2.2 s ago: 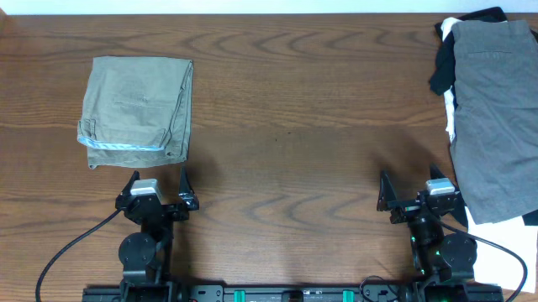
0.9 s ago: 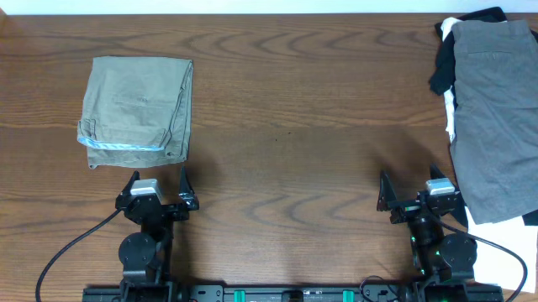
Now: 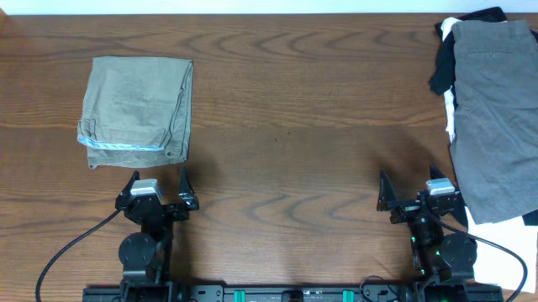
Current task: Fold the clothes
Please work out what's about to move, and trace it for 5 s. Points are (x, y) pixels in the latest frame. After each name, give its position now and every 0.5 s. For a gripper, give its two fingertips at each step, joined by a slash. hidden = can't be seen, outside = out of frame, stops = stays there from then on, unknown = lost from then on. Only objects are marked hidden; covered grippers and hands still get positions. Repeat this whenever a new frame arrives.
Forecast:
robot's right gripper: (383, 171)/(429, 164) (383, 171)/(429, 164) (386, 170)/(432, 165) (433, 124)/(494, 125) (476, 18)/outside (486, 28)/(530, 26) (458, 42)/(487, 41) (455, 57)/(473, 58) (460, 49)/(479, 51) (456, 51)/(479, 53) (456, 53)/(477, 55)

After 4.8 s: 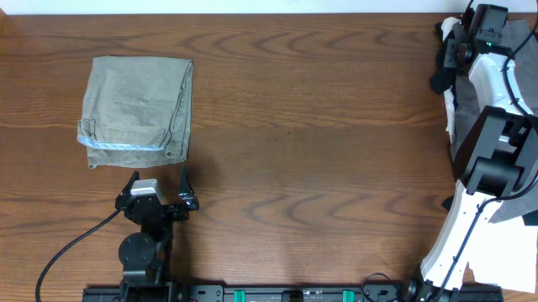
dark grey shorts: (498, 119) (498, 119) (498, 119) (498, 119) (498, 119) (498, 119) (498, 119) (481, 115) (423, 118) (365, 121) (353, 122)
black garment: (498, 115) (498, 115) (498, 115) (498, 115) (498, 115) (498, 115) (498, 115) (489, 114) (484, 114) (478, 113) (477, 113)
white garment: (496, 166) (496, 166) (496, 166) (496, 166) (496, 166) (496, 166) (496, 166) (489, 166) (473, 165) (457, 163) (454, 163)
robot's right gripper: (454, 52)/(475, 54) (466, 55)/(484, 57) (467, 56)/(487, 59) (461, 54)/(481, 57) (463, 53)/(479, 55) (467, 55)/(471, 56) (469, 54)/(469, 54) (416, 48)/(416, 48) (309, 75)/(309, 75) (267, 110)/(269, 108) (288, 97)/(308, 83)

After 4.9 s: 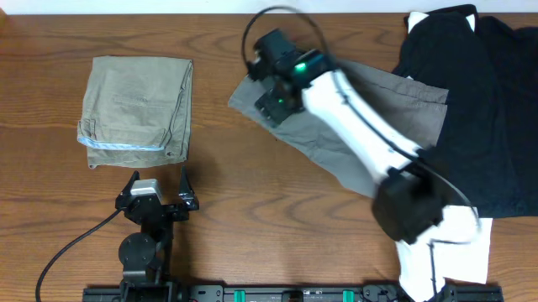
black garment: (477, 113) (477, 113) (477, 113) (477, 113) (477, 113) (477, 113) (477, 113) (481, 115) (486, 118) (492, 121) (492, 121)
white garment: (454, 163) (454, 163) (454, 163) (454, 163) (454, 163) (454, 163) (454, 163) (460, 163) (468, 163) (476, 163) (476, 163)
robot's right gripper: (269, 113)/(291, 95) (406, 68)/(406, 68) (439, 82)/(439, 82) (442, 94)/(442, 94) (450, 91)/(450, 91) (452, 87)/(452, 87) (443, 92)/(443, 92) (482, 94)/(482, 94) (495, 85)/(499, 86) (463, 136)/(463, 136) (484, 153)/(484, 153)

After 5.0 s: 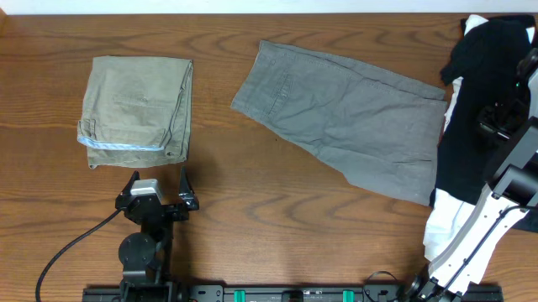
dark grey shorts: (353, 118) (353, 118) (353, 118) (353, 118) (353, 118) (353, 118) (354, 109) (355, 104) stops
black garment: (492, 121) (492, 121) (503, 107) stops
white garment: (476, 163) (476, 163) (504, 161) stops
robot's right gripper: (484, 153)/(484, 153) (498, 172)/(498, 172) (531, 164)/(531, 164) (536, 130)/(536, 130) (454, 82)/(454, 82) (416, 110)/(416, 110) (418, 90)/(418, 90) (411, 76)/(411, 76) (414, 62)/(420, 62) (438, 58)/(452, 60) (446, 70)/(463, 73)

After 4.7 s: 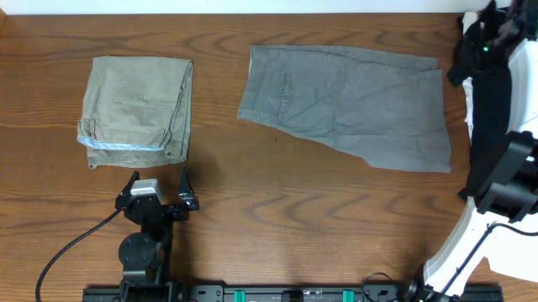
robot's right gripper: (458, 60)/(472, 63) (432, 76)/(450, 77) (434, 65)/(451, 64) (429, 70)/(448, 69) (430, 76)/(445, 75) (429, 79)/(443, 78) (429, 79)/(437, 79) (432, 81)/(432, 81) (417, 83)/(421, 83) (401, 90)/(412, 88) (405, 91)/(419, 88)

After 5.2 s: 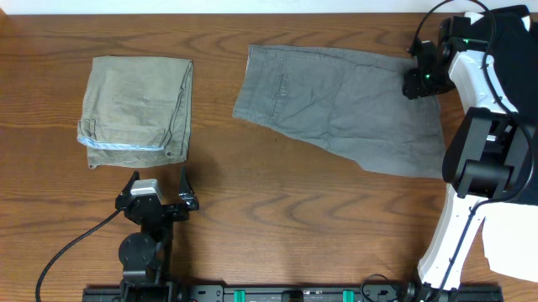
robot's left gripper: (139, 175)/(183, 171) (139, 175)/(183, 171) (139, 175)/(183, 171) (139, 175)/(183, 171) (139, 175)/(183, 171) (139, 175)/(183, 171) (139, 175)/(183, 171) (144, 169)/(189, 170) (150, 96)/(197, 103) (209, 42)/(245, 52) (222, 47)/(255, 57)
robot's right gripper: (405, 92)/(423, 88) (409, 91)/(429, 88) (398, 86)/(420, 80) (397, 82)/(420, 76) (404, 83)/(423, 79) (415, 86)/(415, 86) (413, 87)/(413, 87) (410, 86)/(410, 86) (409, 84)/(409, 84) stops

